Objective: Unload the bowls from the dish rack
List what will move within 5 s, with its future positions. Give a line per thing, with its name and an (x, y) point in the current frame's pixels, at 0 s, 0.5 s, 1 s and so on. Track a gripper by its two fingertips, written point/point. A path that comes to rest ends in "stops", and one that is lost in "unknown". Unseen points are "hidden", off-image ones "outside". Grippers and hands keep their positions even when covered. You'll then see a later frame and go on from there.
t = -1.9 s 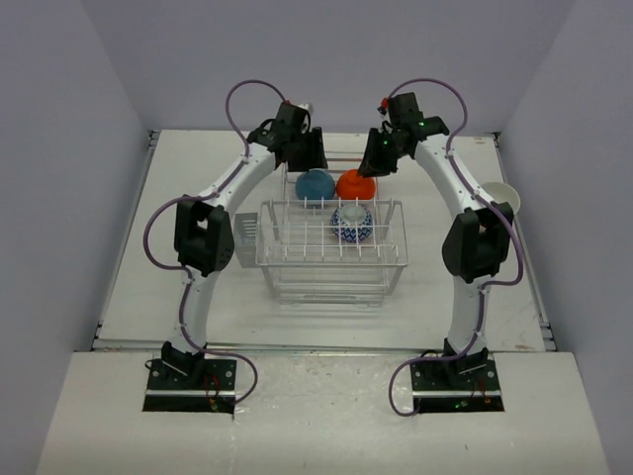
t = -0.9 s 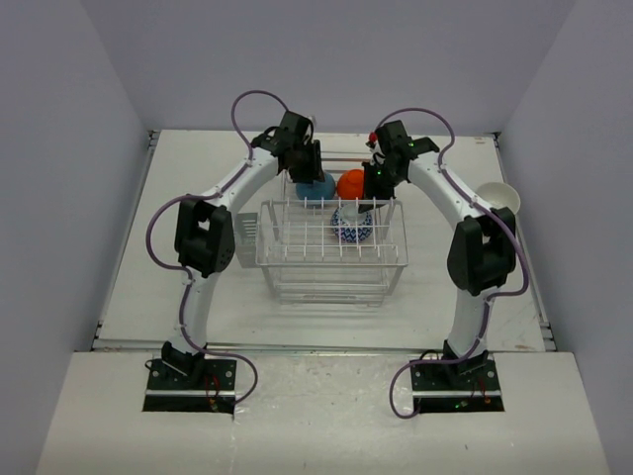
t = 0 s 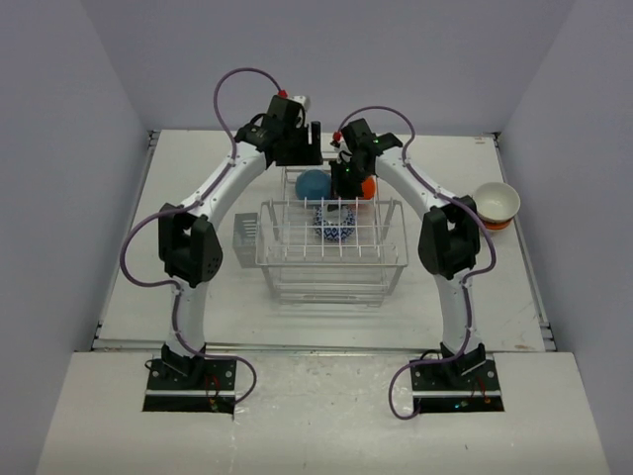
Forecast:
blue and white patterned bowl: (334, 222) (318, 219) (307, 222) (303, 224) stops
robot's left gripper: (299, 163)/(322, 162) (289, 171)/(314, 171) (277, 171)/(302, 171) (272, 174)/(295, 174) (279, 187)/(279, 187) (289, 198)/(289, 198) (295, 205)/(296, 205) (283, 206)/(296, 208) (274, 206)/(295, 209) (276, 212)/(298, 215) (279, 213)/(297, 215)
robot's right gripper: (330, 209)/(330, 209) (315, 205)/(315, 205) (296, 203)/(297, 203) (300, 188)/(312, 190) (307, 209)/(324, 213) (315, 219)/(330, 225) (313, 218)/(331, 228) (313, 217)/(331, 228) (313, 214)/(331, 225) (318, 216)/(336, 228) (318, 216)/(336, 227)

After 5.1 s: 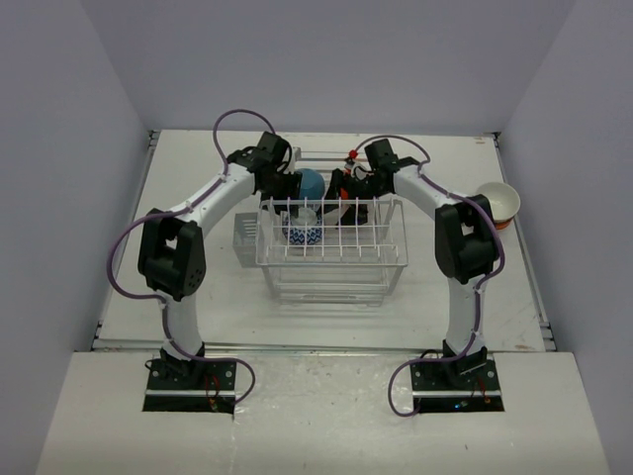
blue and white patterned bowl: (303, 226) (303, 225) (303, 225) (302, 222) (301, 219) (300, 214) (297, 211) (299, 212) (312, 187) (386, 123) (442, 178)
robot's left gripper: (281, 213)/(296, 215) (281, 213)/(295, 214) (281, 212)/(294, 213) (280, 211)/(292, 211) (281, 207)/(286, 208) (278, 205)/(284, 205) (276, 213)/(282, 213) (269, 208)/(284, 210) (276, 176)/(297, 178) (256, 112)/(280, 112) (235, 133)/(257, 131)
robot's right gripper: (318, 215)/(336, 226) (317, 212)/(335, 223) (316, 217)/(334, 228) (313, 218)/(330, 230) (309, 216)/(322, 226) (306, 209)/(310, 214) (293, 206)/(293, 206) (295, 206)/(295, 207) (310, 179)/(310, 179) (378, 111)/(379, 111) (430, 175)/(431, 176)

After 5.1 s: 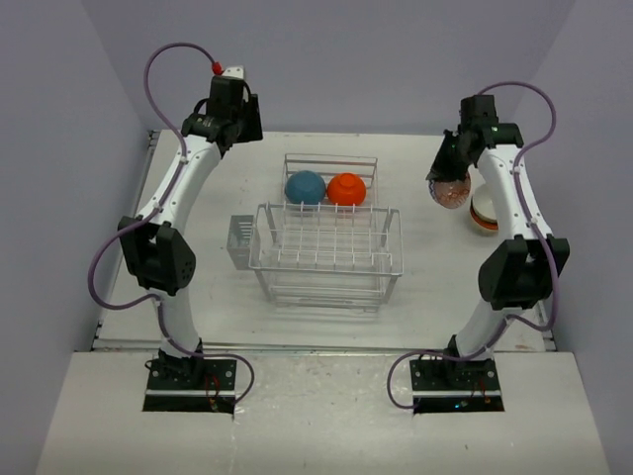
blue and white patterned bowl: (449, 188) (438, 198) stops
orange bowl: (346, 190) (346, 190) (346, 190) (346, 190) (346, 190) (346, 190) (346, 190) (346, 190) (346, 190) (346, 192) (343, 203)
robot's left gripper: (235, 133)/(257, 131) (237, 136)/(258, 134) (239, 140)/(261, 138) (242, 145)/(263, 144) (243, 161)/(266, 159) (241, 166)/(266, 165) (250, 170)/(259, 170) (258, 171)/(258, 171) (258, 171)/(261, 171) (259, 171)/(261, 171) (261, 166)/(263, 166)
robot's right gripper: (429, 178)/(430, 178) (417, 195)/(417, 195) (423, 195)/(423, 195) (424, 201)/(426, 202) (419, 196)/(427, 198) (413, 190)/(426, 193) (392, 168)/(392, 168) (346, 162)/(346, 162) (343, 172)/(343, 172) (344, 181)/(344, 181) (341, 191)/(342, 191)

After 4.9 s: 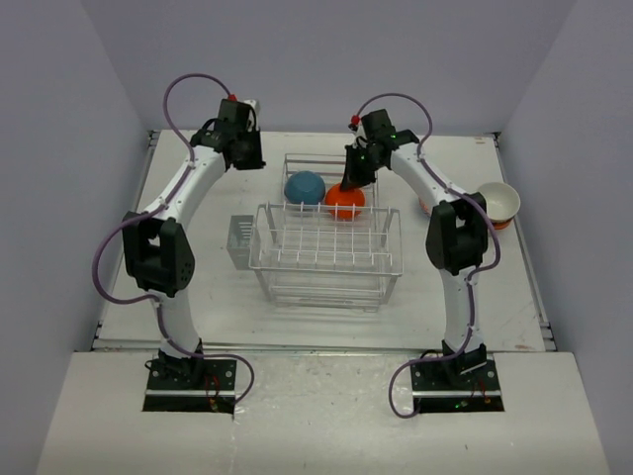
orange bowl: (344, 201) (334, 214) (310, 225) (303, 225) stops
robot's left gripper: (261, 166)/(263, 166) (259, 170)/(267, 169) (254, 173)/(270, 171) (255, 178)/(273, 178) (258, 188)/(281, 188) (270, 201)/(292, 203) (273, 211)/(295, 214) stops
robot's right gripper: (341, 190)/(342, 190) (329, 205)/(329, 205) (304, 208)/(304, 208) (295, 204)/(295, 204) (303, 173)/(322, 176) (314, 198)/(339, 204) (317, 208)/(343, 214) stops

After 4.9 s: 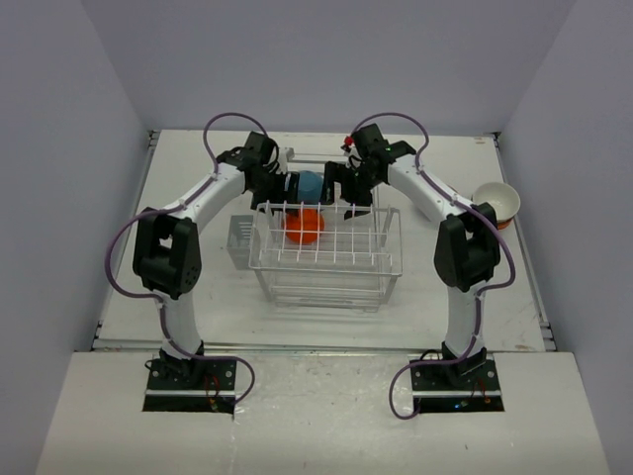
robot's left gripper: (275, 214)/(297, 216) (278, 213)/(293, 214) (279, 212)/(291, 212) (279, 211)/(290, 212) (278, 210)/(287, 210) (278, 210)/(287, 210) (278, 209)/(285, 209) (278, 209)/(285, 209) (275, 208)/(282, 208) stops
robot's right gripper: (318, 211)/(344, 217) (318, 216)/(342, 225) (314, 223)/(334, 234) (310, 212)/(328, 224) (309, 211)/(326, 223) (306, 206)/(322, 219) (306, 205)/(324, 217) (304, 197)/(322, 209) (305, 204)/(323, 216) (300, 204)/(315, 215) (295, 210)/(299, 214)

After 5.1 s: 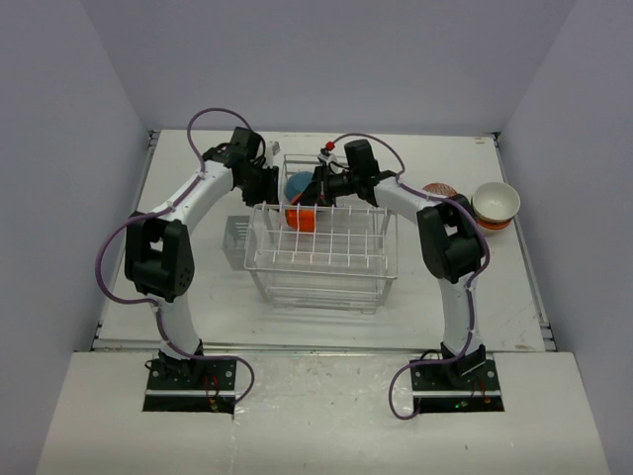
orange bowl: (301, 213) (301, 212) (302, 208) (316, 187) (370, 170) (435, 181) (445, 192) (441, 198) stops
robot's left gripper: (269, 209)/(278, 209) (262, 207)/(280, 207) (267, 200)/(285, 200) (267, 200)/(285, 199) (264, 178)/(284, 178) (258, 164)/(279, 163) (257, 165)/(278, 164) (256, 167)/(277, 166) (255, 173)/(277, 173) (262, 179)/(289, 180) (271, 179)/(297, 179)
robot's right gripper: (293, 209)/(294, 210) (292, 206)/(293, 208) (295, 201)/(295, 203) (306, 187)/(307, 188) (381, 120)/(382, 121) (420, 178)/(423, 179) (429, 188)/(432, 189) (422, 195)/(425, 196) (407, 188)/(425, 193) (380, 147)/(408, 157) (352, 172)/(374, 184)

